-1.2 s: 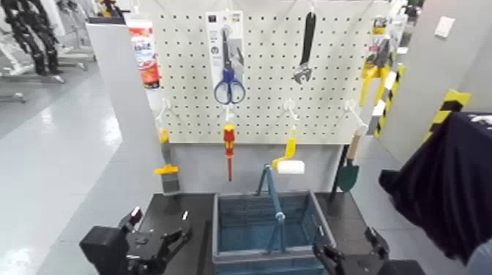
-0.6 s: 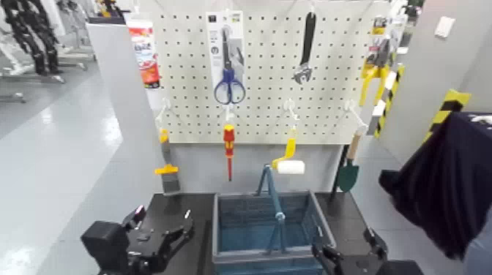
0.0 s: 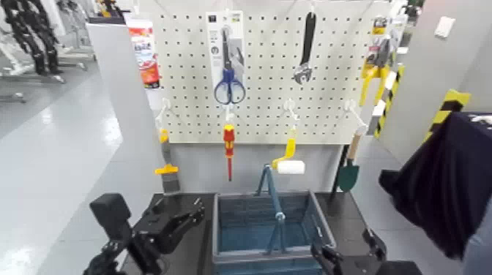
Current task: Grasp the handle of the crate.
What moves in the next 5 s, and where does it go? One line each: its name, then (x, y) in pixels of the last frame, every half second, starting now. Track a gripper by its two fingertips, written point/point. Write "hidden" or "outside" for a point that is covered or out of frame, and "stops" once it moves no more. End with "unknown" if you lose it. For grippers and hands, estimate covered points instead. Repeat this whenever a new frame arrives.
robot's left gripper: (163, 205)/(200, 204) (194, 202)/(219, 194) (220, 195)/(239, 185) (243, 195)/(256, 180) (258, 200)/(266, 179) (264, 200)/(269, 176) (272, 199)/(276, 173) (276, 199)/(280, 174) (283, 191)/(285, 181) (285, 188)/(285, 187) (287, 194)/(287, 193)
robot's right gripper: (317, 234)/(366, 233) (316, 235)/(364, 234) (314, 235)/(363, 234) (313, 235)/(361, 234) (311, 234)/(359, 234) (310, 232)/(358, 232) (310, 229)/(358, 229) stops

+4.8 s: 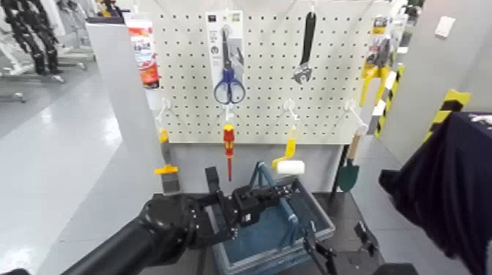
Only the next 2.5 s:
blue-grey crate with handle: (270, 223) (272, 229) (275, 231) (268, 240) (262, 246) (256, 252)
robot's left gripper: (287, 191)/(287, 190) (289, 196)/(289, 195) (291, 196)/(291, 195) (285, 203)/(285, 203) (287, 214)/(287, 213) (279, 224)/(279, 223)

